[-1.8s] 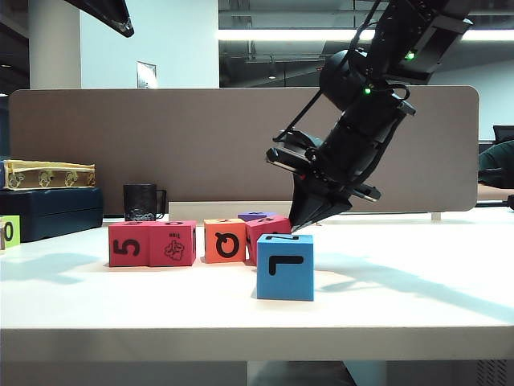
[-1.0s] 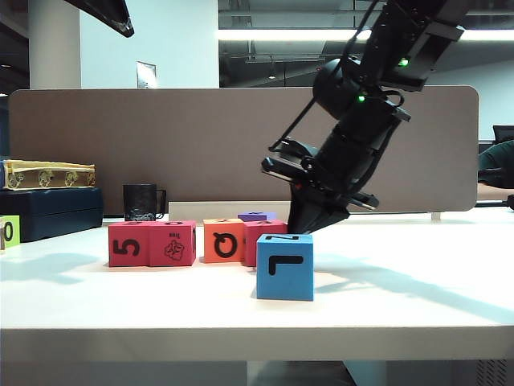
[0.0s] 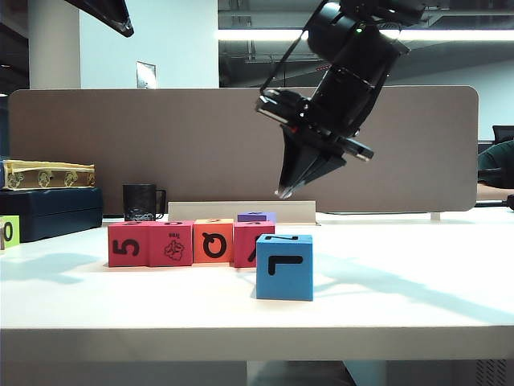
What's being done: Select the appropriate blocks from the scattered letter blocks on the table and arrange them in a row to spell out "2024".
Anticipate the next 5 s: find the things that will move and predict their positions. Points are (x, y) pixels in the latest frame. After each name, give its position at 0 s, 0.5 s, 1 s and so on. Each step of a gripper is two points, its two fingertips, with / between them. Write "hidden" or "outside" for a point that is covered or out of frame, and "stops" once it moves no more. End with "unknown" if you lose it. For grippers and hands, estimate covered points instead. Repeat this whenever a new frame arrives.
robot's left gripper: (130, 34)/(131, 34) (132, 31)/(133, 31) (132, 31)/(133, 31) (132, 31)/(133, 31) (132, 32)/(133, 31) (151, 53)/(152, 53) (190, 141)/(190, 141) (212, 193)/(212, 192) (219, 210)/(220, 210) (225, 224)/(225, 223) (225, 226)/(225, 226)
robot's right gripper: (281, 198)/(282, 198) (259, 232)/(261, 233) (255, 249)/(257, 249) (253, 265)/(255, 265) (253, 261)/(254, 261) (251, 179)/(253, 180) (283, 134)/(285, 134) (295, 97)/(297, 97) (279, 75)/(281, 75) stops

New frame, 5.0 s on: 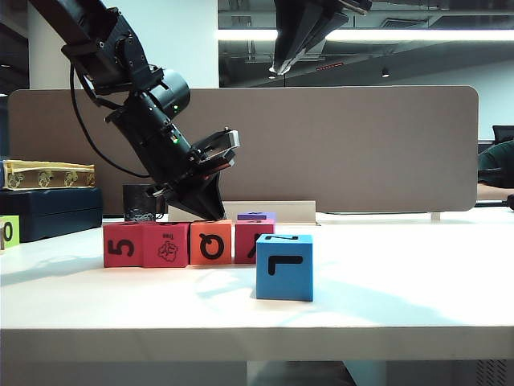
red block with number 5: (127, 244) (127, 244) (127, 244) (127, 244) (127, 244) (126, 244) (118, 245) (113, 245) stops
red block with tree picture: (168, 244) (168, 244) (168, 244) (168, 244) (168, 244) (167, 244) (159, 245) (154, 245) stops
orange block with letter Q: (211, 242) (213, 243) (214, 243) (214, 243) (214, 243) (209, 243) (201, 243) (196, 244) stops
red block with letter Y: (255, 242) (255, 242) (255, 242) (255, 242) (255, 242) (249, 241) (242, 242) stops
robot's left gripper: (225, 226)/(226, 226) (229, 227)/(230, 227) (214, 171)/(214, 171) (115, 120)/(116, 120) (97, 142)/(98, 142) (108, 137)/(109, 137) (113, 135)/(114, 135) (109, 105)/(110, 105) (125, 36)/(126, 36) outside outside
robot's right gripper: (279, 75)/(281, 76) (279, 75)/(281, 76) (287, 80)/(288, 81) (303, 143)/(305, 143) (296, 222)/(297, 222) (275, 235)/(276, 235) (272, 234)/(274, 234) (276, 134)/(277, 134) (260, 40)/(261, 41) outside (487, 6)/(489, 7)

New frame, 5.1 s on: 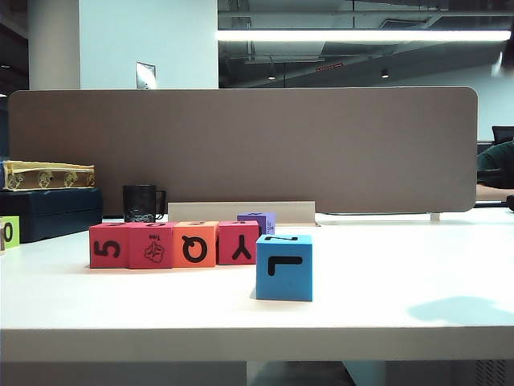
robot's right gripper: (509, 71)/(511, 72) outside outside outside outside outside outside outside outside outside outside

